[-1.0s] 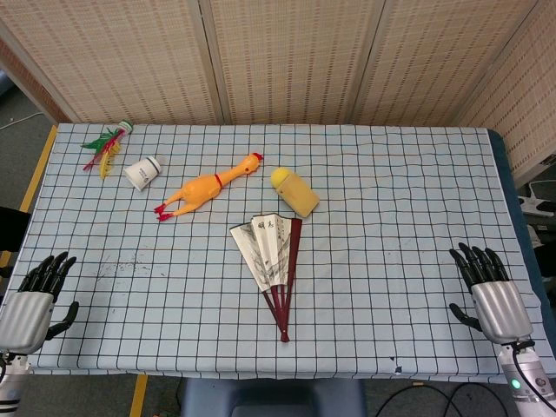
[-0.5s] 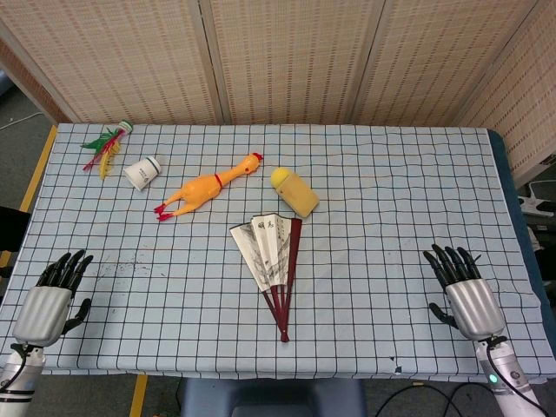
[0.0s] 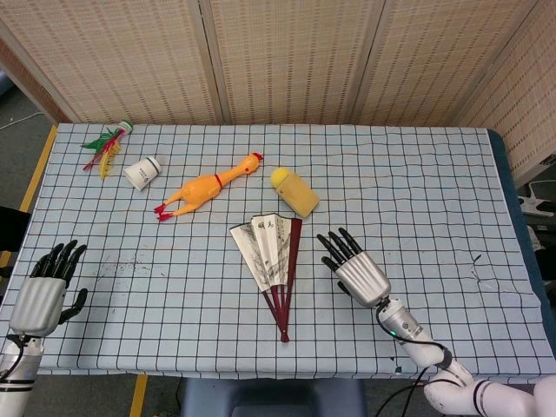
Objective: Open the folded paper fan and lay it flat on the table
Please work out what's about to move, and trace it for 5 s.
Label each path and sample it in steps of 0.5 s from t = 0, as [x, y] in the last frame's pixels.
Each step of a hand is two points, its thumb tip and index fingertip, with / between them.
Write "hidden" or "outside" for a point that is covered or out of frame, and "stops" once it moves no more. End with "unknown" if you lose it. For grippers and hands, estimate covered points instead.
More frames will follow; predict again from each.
paper folding fan with dark red ribs: [271, 261] [271, 261] [270, 260] [259, 257] [228, 244] [193, 233] [174, 227] [178, 224] [185, 218] [192, 212] [212, 212]
left robot hand: [85, 289]/[85, 246] [82, 286]/[81, 243] [80, 285]/[79, 242] [95, 282]/[94, 244] [128, 272]/[132, 256] [153, 269]/[155, 249] [171, 268]/[160, 240] [165, 250]/[164, 224] [157, 247]/[156, 230] [132, 240]/[133, 224] [114, 232]/[115, 217]
right robot hand: [339, 282]/[322, 259] [296, 271]/[288, 255] [283, 268]/[276, 255] [272, 262]/[263, 249] [239, 236]/[234, 229] [210, 222]/[206, 217] [193, 211]/[189, 206] [197, 208]/[190, 203] [209, 202]/[202, 198] [230, 204]/[223, 199] [262, 210]/[256, 204]

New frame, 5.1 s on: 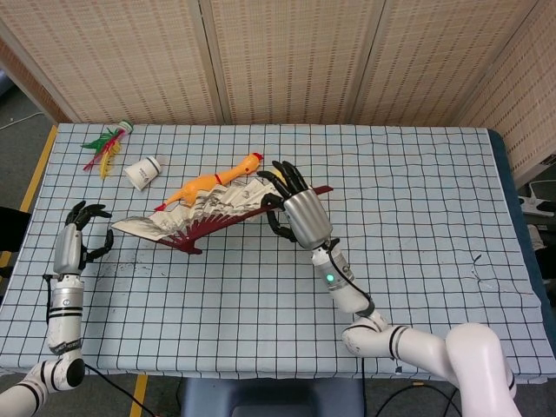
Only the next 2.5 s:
paper folding fan with dark red ribs: [217, 213] [255, 226] [260, 228] [298, 248] [321, 257] [321, 263]
left robot hand: [110, 230]/[111, 215] [111, 234]/[107, 210] [123, 246]/[116, 213] [117, 255]/[111, 221] [113, 259]/[107, 224] [106, 262]/[98, 223]
right robot hand: [269, 211]/[263, 205] [286, 214]/[279, 208] [288, 212]/[280, 206] [349, 241]/[342, 231] [388, 269]/[383, 238] [406, 285]/[394, 237]

